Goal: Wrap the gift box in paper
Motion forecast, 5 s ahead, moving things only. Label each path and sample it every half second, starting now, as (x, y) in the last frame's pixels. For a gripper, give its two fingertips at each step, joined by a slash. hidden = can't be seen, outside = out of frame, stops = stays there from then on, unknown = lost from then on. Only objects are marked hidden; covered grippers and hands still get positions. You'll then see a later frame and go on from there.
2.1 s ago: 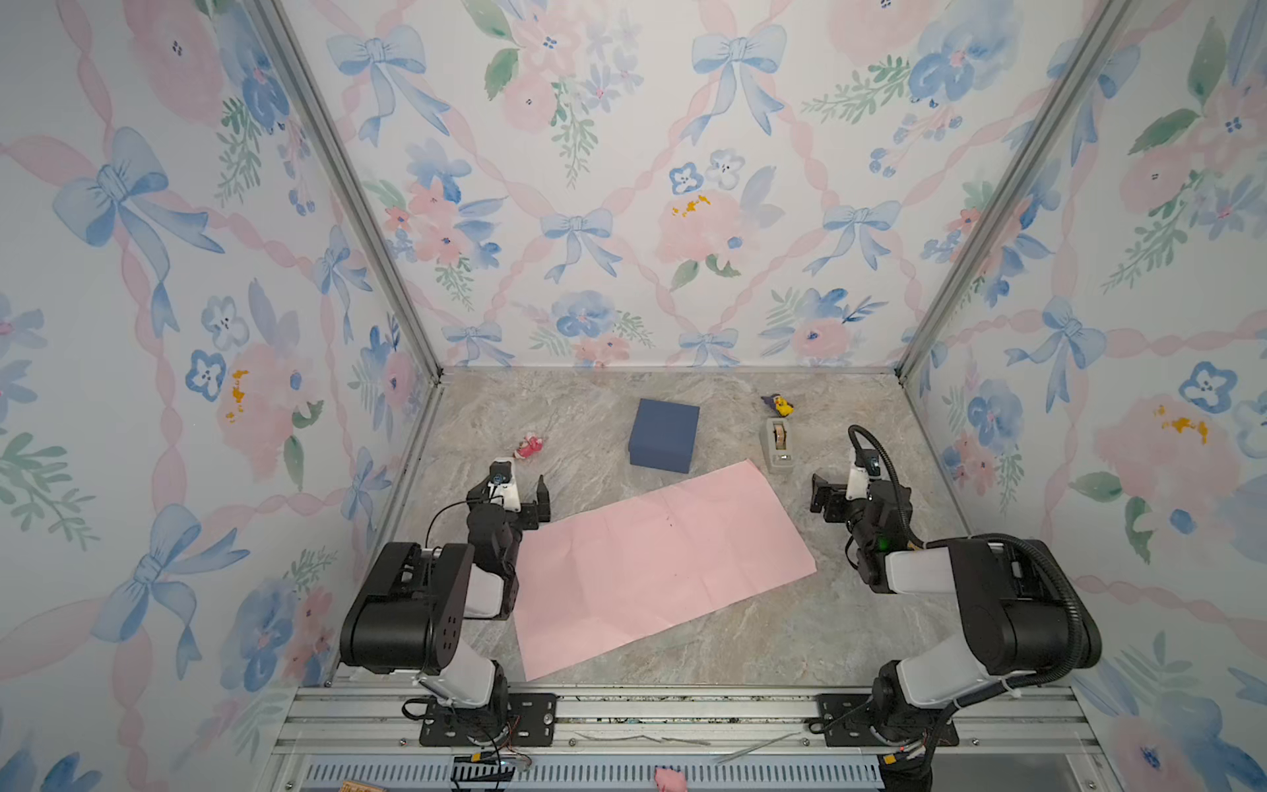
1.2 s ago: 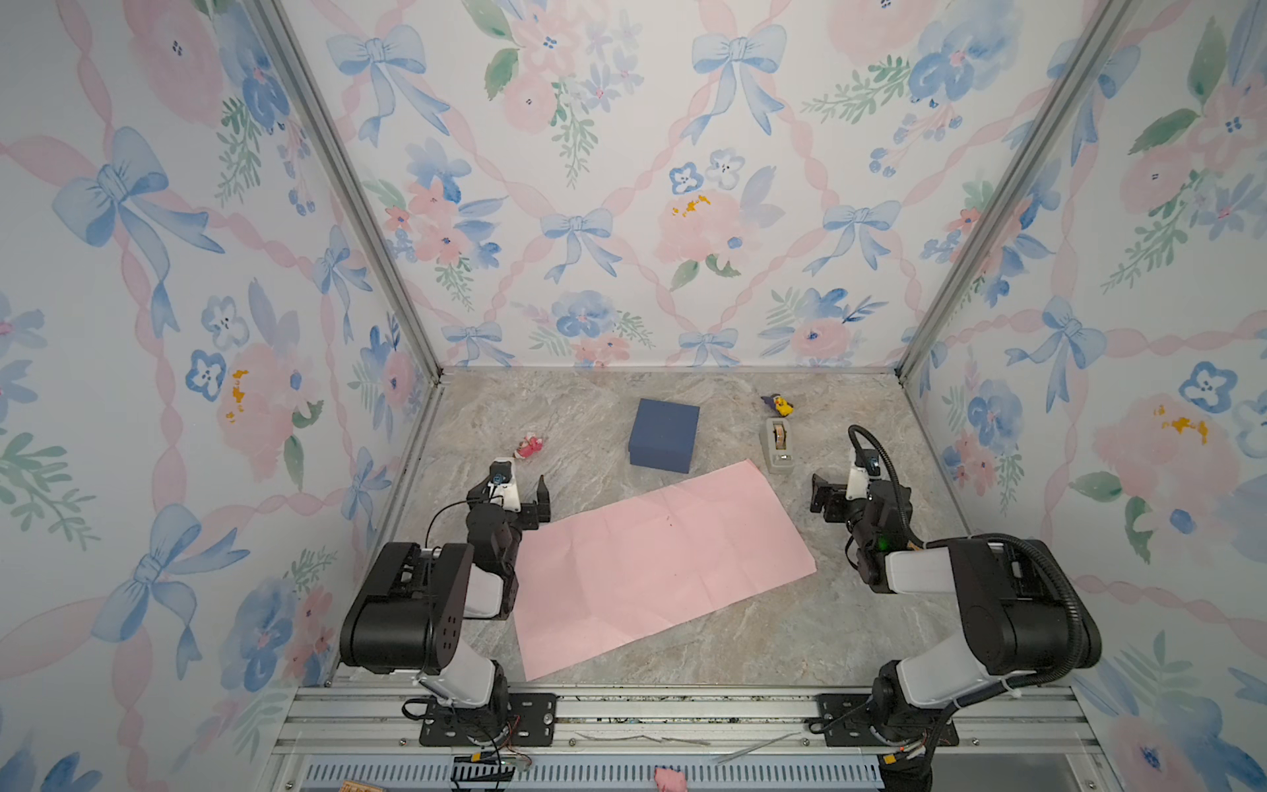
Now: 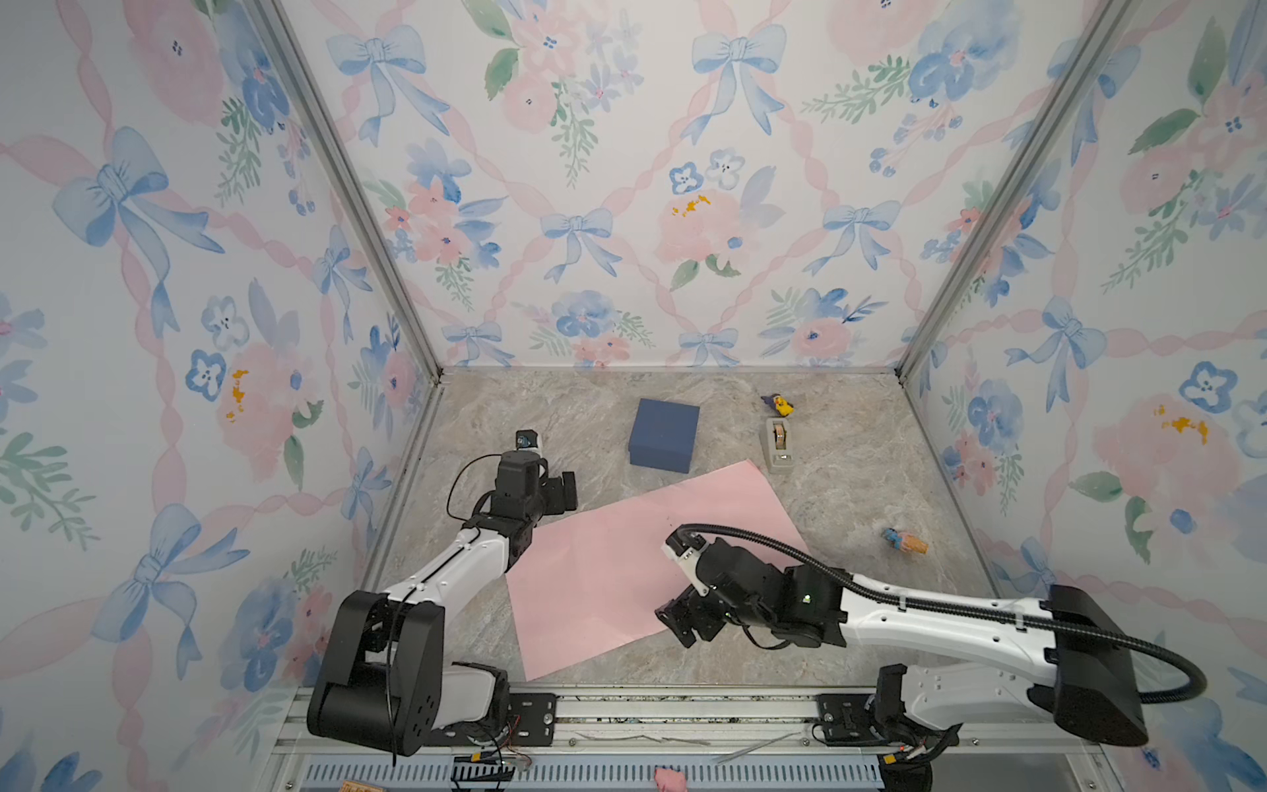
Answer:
dark blue gift box: (663, 436) (663, 436) (663, 436) (663, 436) (663, 436) (663, 436) (663, 434) (663, 434) (662, 438) (658, 457) (652, 490)
robot's left gripper: (525, 481)/(571, 478) (526, 489)/(570, 482) (525, 487)/(569, 480) (532, 483)/(573, 476) (587, 443)/(620, 439) (629, 434)/(655, 429) (634, 435)/(656, 430) (634, 434)/(651, 430) (636, 440)/(654, 436) (628, 454)/(647, 451) (620, 500)/(640, 497)
robot's right gripper: (657, 613)/(693, 577) (606, 678)/(636, 642) (582, 669)/(614, 637) (568, 627)/(603, 601) (640, 470)/(675, 471) (679, 436)/(706, 454) (672, 428)/(690, 441) (673, 425)/(688, 435) (676, 430)/(691, 439) (670, 444)/(687, 452) (662, 491)/(681, 496)

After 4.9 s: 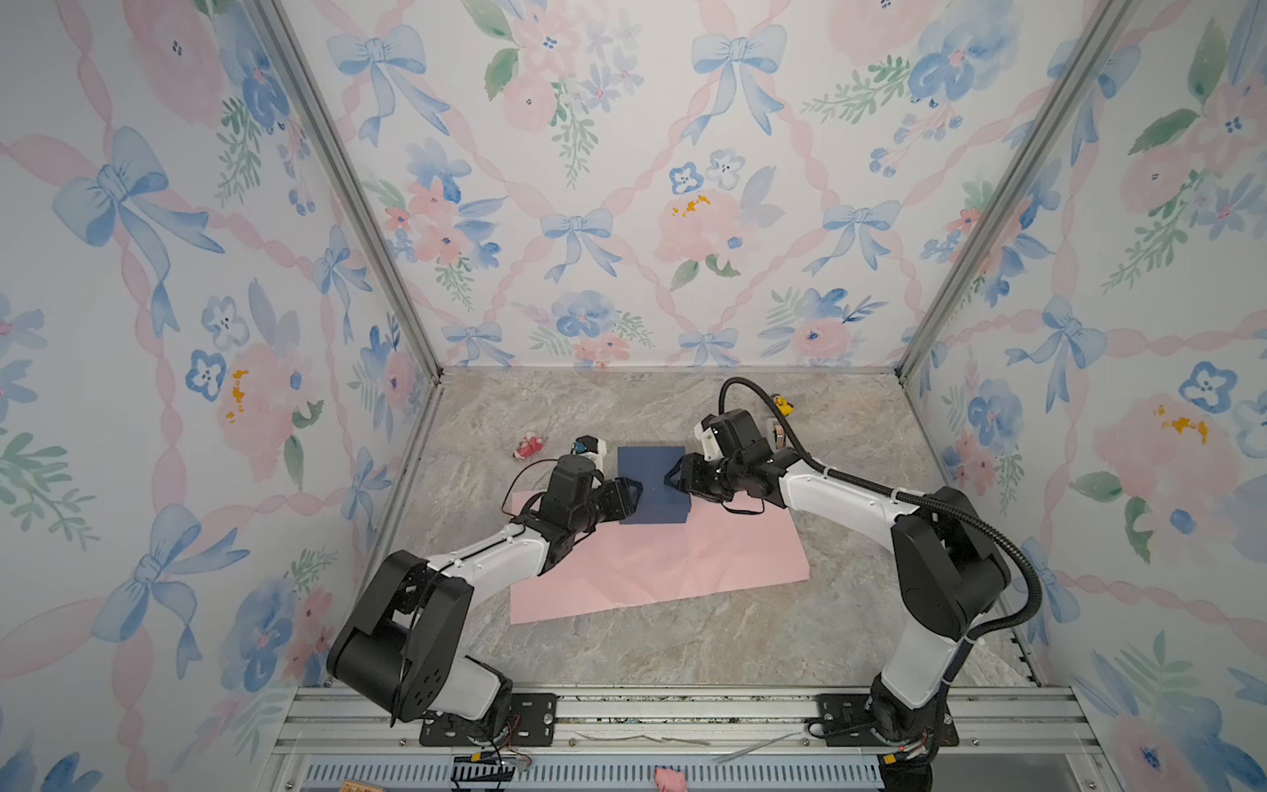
dark blue gift box: (653, 485) (649, 509) (651, 513) (652, 517) stops
robot's left gripper: (622, 491)/(642, 487) (618, 516)/(639, 513) (620, 524)/(640, 520) (620, 531)/(640, 528) (620, 534)/(641, 530) (619, 509)/(648, 504) (649, 499)/(675, 500) stops
robot's right gripper: (664, 480)/(683, 486) (660, 507)/(680, 511) (662, 507)/(682, 512) (664, 514)/(684, 519) (662, 517)/(686, 521) (713, 468)/(744, 475) (786, 498)/(817, 512) (787, 548)/(819, 567) (781, 550)/(806, 569) (774, 540)/(792, 554) (782, 541)/(785, 542)

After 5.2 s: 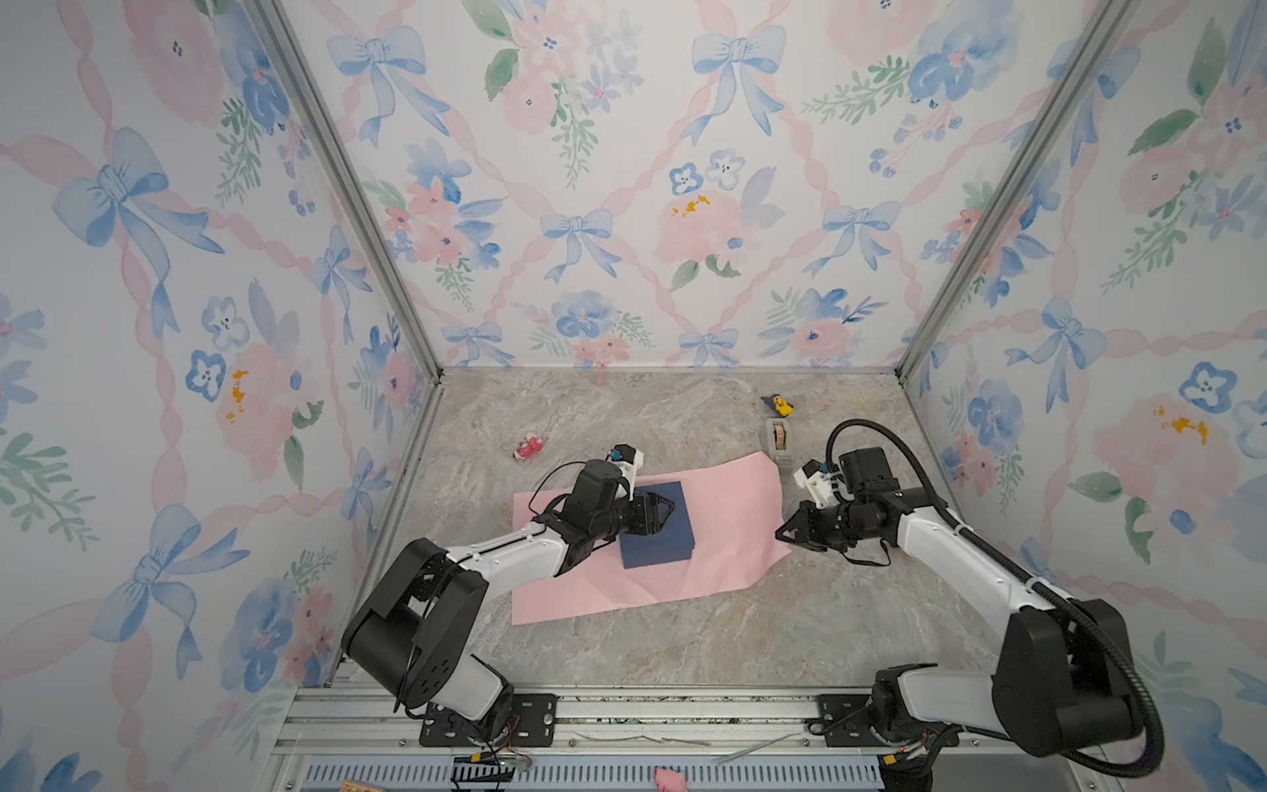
pink and purple wrapping paper: (649, 539) (628, 535) (622, 537) (616, 539) (610, 541) (608, 542) (608, 541) (608, 541) (609, 541) (621, 539) (637, 536)
robot's left gripper: (650, 505)/(672, 506) (647, 505)/(669, 505) (607, 495)/(633, 489) (597, 486)/(619, 480) (610, 496)/(625, 491) (618, 495)/(621, 494) (615, 508)/(615, 508) (606, 513)/(617, 509) (615, 526)/(626, 521) (628, 526)/(637, 523) (653, 521)/(662, 518)
robot's right gripper: (776, 535)/(777, 535) (718, 518)/(719, 518) (658, 521)/(658, 521) (630, 540)/(631, 539) (628, 548)/(628, 548) (626, 560)/(627, 559) (660, 506)/(678, 501) (663, 528)/(687, 523) (662, 528)/(687, 522) (677, 522)/(705, 521) (703, 518)/(730, 519)

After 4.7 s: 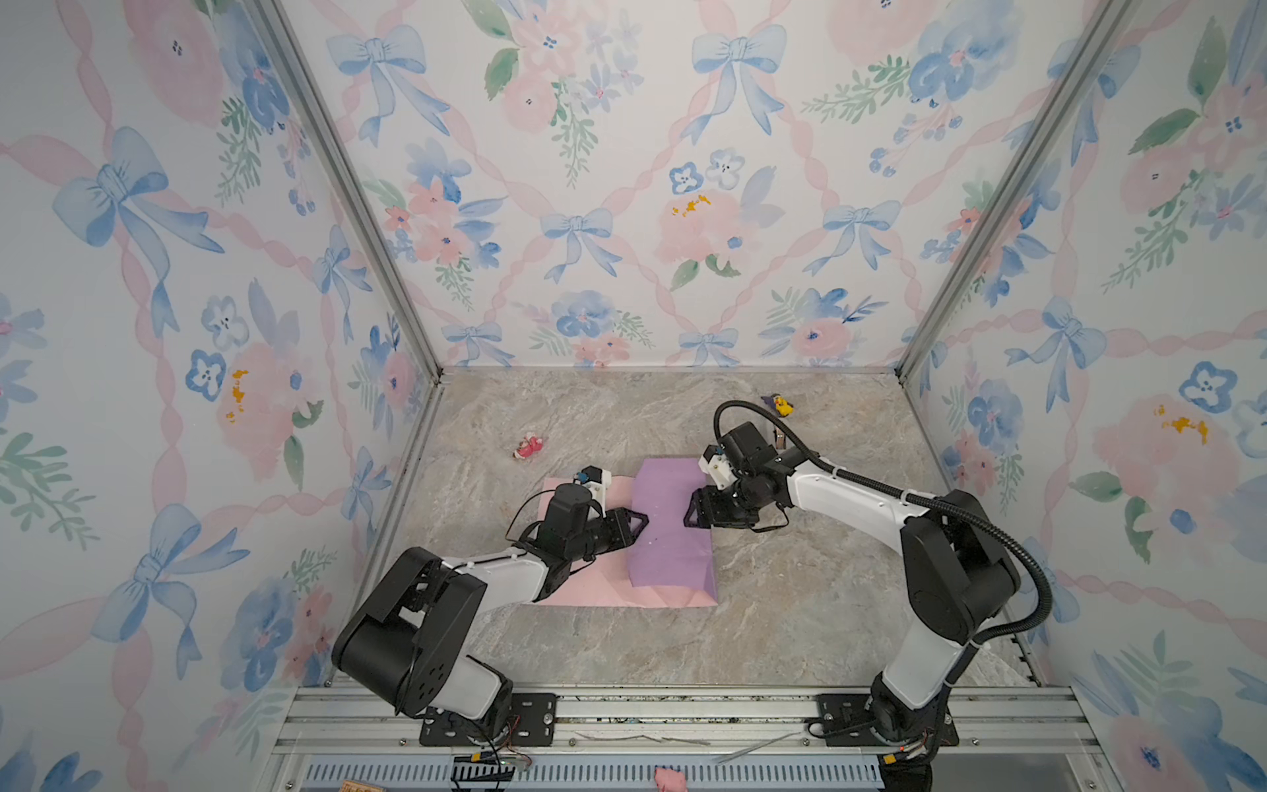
robot's left gripper: (639, 523)/(648, 521) (643, 520)/(656, 516) (556, 553)/(577, 537) (537, 590)/(560, 569) (558, 598)/(579, 575) (569, 598)/(587, 574) (542, 612)/(570, 584) (546, 602)/(571, 577) (558, 580)/(580, 555) (547, 563)/(571, 540) (533, 599)/(553, 577)

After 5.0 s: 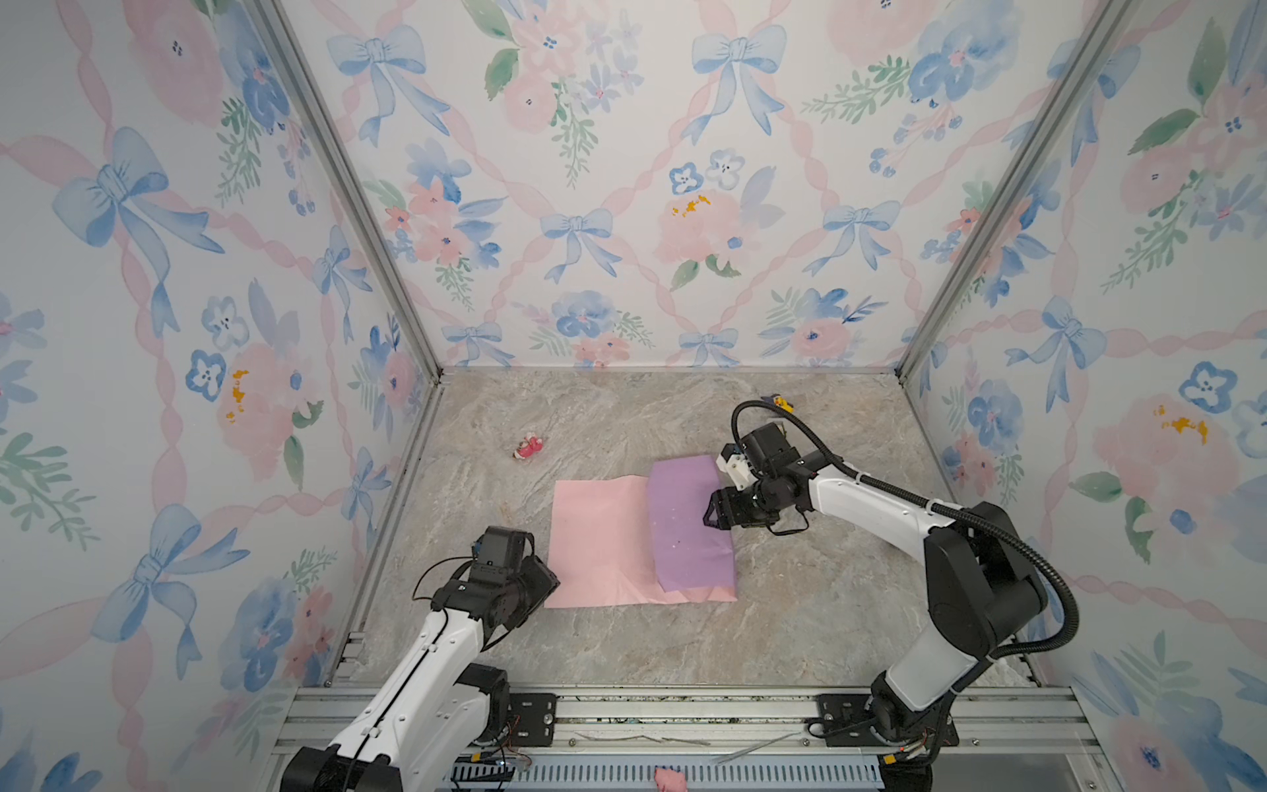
pink and purple wrapping paper: (643, 535) (643, 535) (647, 533) (652, 530) (662, 529) (677, 523) (687, 523) stops
robot's left gripper: (533, 599)/(553, 577) (548, 601)/(565, 579) (563, 585)/(571, 574) (586, 553)/(586, 553) (615, 524)/(615, 524) (658, 528)/(659, 528) (691, 551)/(692, 551) (695, 560)/(695, 561) (697, 561)/(698, 561) (697, 559)/(703, 564) (640, 491)/(669, 494)

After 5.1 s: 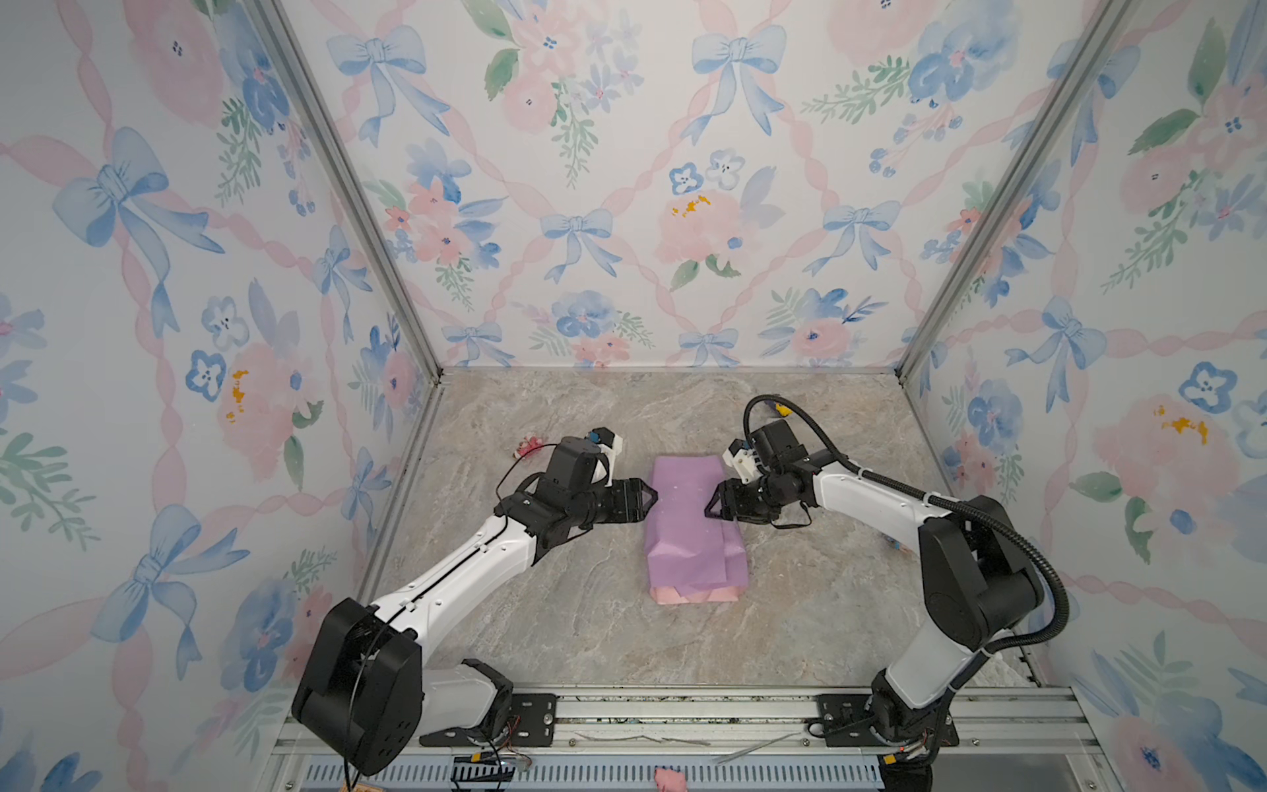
robot's left gripper: (628, 498)/(657, 496) (641, 527)/(666, 518) (655, 521)/(677, 514) (658, 522)/(679, 517) (659, 520)/(679, 516) (660, 522)/(684, 517) (640, 555)/(668, 545) (665, 566)/(676, 563) (646, 539)/(674, 531) (654, 523)/(673, 517) (655, 520)/(671, 516)

